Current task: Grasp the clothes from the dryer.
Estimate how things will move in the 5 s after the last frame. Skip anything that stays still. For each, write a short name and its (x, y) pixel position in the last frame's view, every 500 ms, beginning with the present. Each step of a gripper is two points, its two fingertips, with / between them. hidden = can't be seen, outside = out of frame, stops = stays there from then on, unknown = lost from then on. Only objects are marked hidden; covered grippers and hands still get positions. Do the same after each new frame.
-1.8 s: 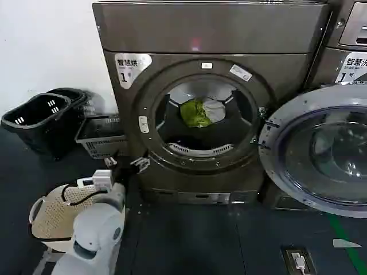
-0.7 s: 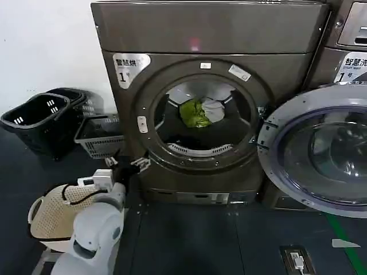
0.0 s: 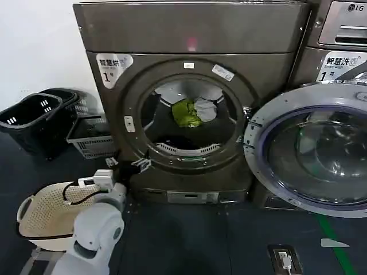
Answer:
dark blue garment: (175, 143) (167, 143) (160, 143) (149, 142) (151, 143) (150, 145) (149, 148) (147, 154) (149, 160) (151, 167) (152, 171)
robot's left gripper: (126, 150)/(148, 149) (126, 150)/(148, 150) (127, 150)/(149, 150) (127, 151)/(149, 151) (127, 150)/(149, 150) (128, 149)/(150, 149) (129, 148)/(151, 148) (129, 148)/(151, 148) (131, 146)/(152, 146) (141, 138)/(162, 138) (153, 128)/(172, 128)

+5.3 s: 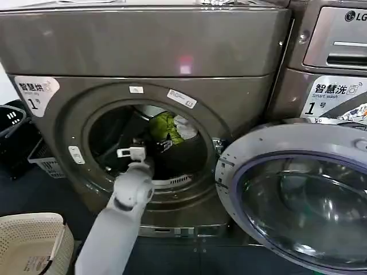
dark blue garment: (152, 171) (152, 171) (152, 171) (152, 171) (152, 171) (152, 171) (152, 171) (151, 172) (154, 172) (157, 170) (166, 164)
robot's left gripper: (157, 121)/(175, 122) (160, 117)/(177, 117) (164, 120)/(179, 122) (176, 125)/(188, 134) (176, 140)/(182, 154) (168, 156)/(168, 171) (163, 169)/(161, 183) (161, 180)/(161, 180) (162, 178)/(162, 178) (169, 176)/(169, 176) (178, 165)/(178, 165)

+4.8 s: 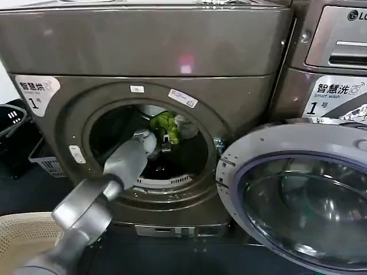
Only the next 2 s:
dark blue garment: (162, 168) (171, 158) (177, 145) (172, 135) (167, 129)
robot's left gripper: (176, 171)/(176, 171) (183, 150)/(183, 150) (180, 127)/(180, 127) (170, 110)/(170, 110) (160, 108)/(160, 108)

